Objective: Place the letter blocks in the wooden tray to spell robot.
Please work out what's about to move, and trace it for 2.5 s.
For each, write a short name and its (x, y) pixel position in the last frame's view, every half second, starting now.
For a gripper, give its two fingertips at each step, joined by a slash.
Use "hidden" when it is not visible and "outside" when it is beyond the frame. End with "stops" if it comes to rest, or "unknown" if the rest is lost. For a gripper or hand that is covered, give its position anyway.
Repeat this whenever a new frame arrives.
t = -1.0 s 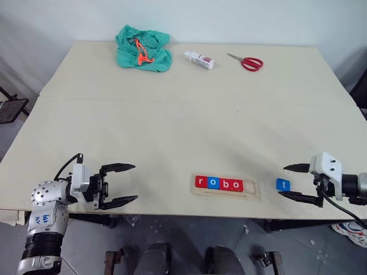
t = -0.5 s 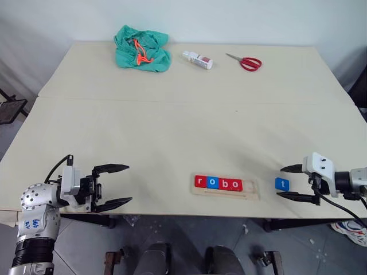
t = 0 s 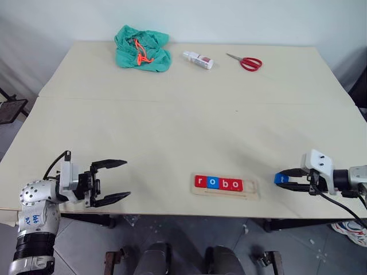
blue letter t block: (282, 179) (269, 181) (257, 184) (252, 186) stops
left gripper: (127, 162)/(131, 192) (131, 162)/(134, 192) (134, 162)/(137, 192) (137, 162)/(139, 192) (139, 162)/(142, 192) (140, 162)/(143, 192)
right gripper: (279, 172)/(276, 184) (267, 175)/(264, 187) (254, 177)/(253, 190) (247, 171)/(245, 196) (263, 178)/(260, 188) (257, 183)/(257, 184)

